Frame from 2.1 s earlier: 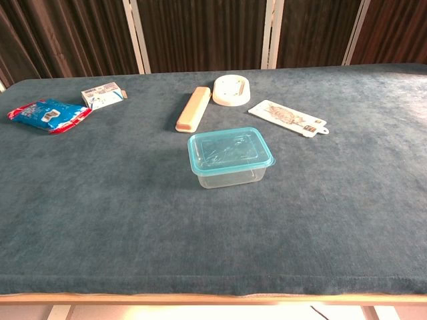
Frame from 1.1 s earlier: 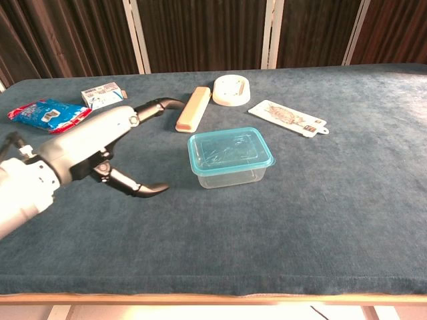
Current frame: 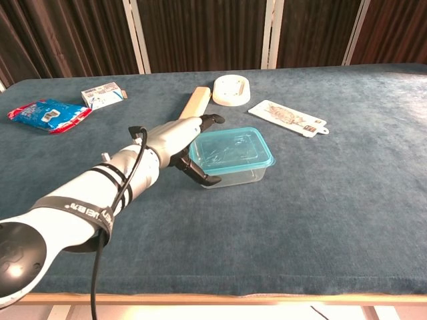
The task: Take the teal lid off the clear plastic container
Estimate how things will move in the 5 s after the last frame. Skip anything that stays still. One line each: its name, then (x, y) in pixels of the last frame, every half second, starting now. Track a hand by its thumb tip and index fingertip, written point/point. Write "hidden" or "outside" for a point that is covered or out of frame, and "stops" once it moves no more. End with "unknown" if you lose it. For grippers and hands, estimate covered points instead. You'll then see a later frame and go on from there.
teal plastic lid: (230, 151) (230, 151) (233, 149) (237, 153) (240, 166) (243, 177) stops
clear plastic container: (230, 161) (231, 161) (234, 159) (237, 163) (240, 175) (243, 185) (245, 187) stops
left robot hand: (221, 179)/(224, 121) (225, 180)/(226, 126) (224, 183)/(227, 126) (224, 191)/(232, 128) (223, 206)/(239, 138) (226, 215)/(244, 147) (229, 217)/(246, 150) stops
right robot hand: outside outside outside outside outside (315, 199)/(286, 163) (291, 209)/(266, 179) (282, 211)/(260, 184) (281, 211)/(260, 183) (281, 209)/(262, 182) (281, 203)/(263, 174)

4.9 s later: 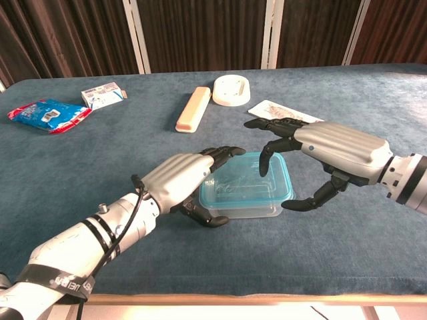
teal plastic lid: (246, 179) (246, 178) (246, 177) (245, 177) (246, 175) (250, 173) (256, 171) (257, 168) (265, 149) (298, 119) (334, 124)
clear plastic container: (246, 187) (246, 187) (246, 186) (245, 185) (246, 184) (250, 186) (257, 192) (262, 199) (270, 205) stops
left robot hand: (229, 219)/(246, 152) (228, 219)/(244, 153) (227, 219)/(243, 153) (225, 219)/(240, 153) (218, 211)/(236, 154) (217, 211)/(224, 172) (218, 215)/(203, 201) (215, 212)/(200, 205) (216, 205)/(221, 185) (200, 183)/(217, 144) (158, 162)/(173, 122)
right robot hand: (282, 204)/(263, 176) (280, 194)/(260, 164) (281, 189)/(262, 160) (281, 189)/(263, 160) (285, 181)/(269, 156) (281, 174)/(270, 158) (276, 169)/(274, 160) (278, 167)/(283, 159) (289, 147)/(291, 137) (322, 120)/(324, 109) (359, 131)/(361, 121)

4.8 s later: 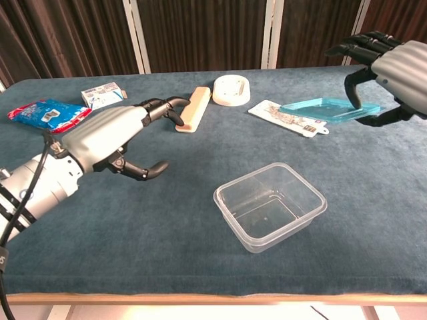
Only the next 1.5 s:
teal plastic lid: (330, 110) (340, 145) (344, 166) (345, 171)
left robot hand: (167, 163)/(183, 125) (144, 160)/(157, 119) (114, 160)/(129, 108) outside
right robot hand: (355, 118)/(358, 108) (365, 151)/(366, 141) (385, 176)/(355, 136) outside

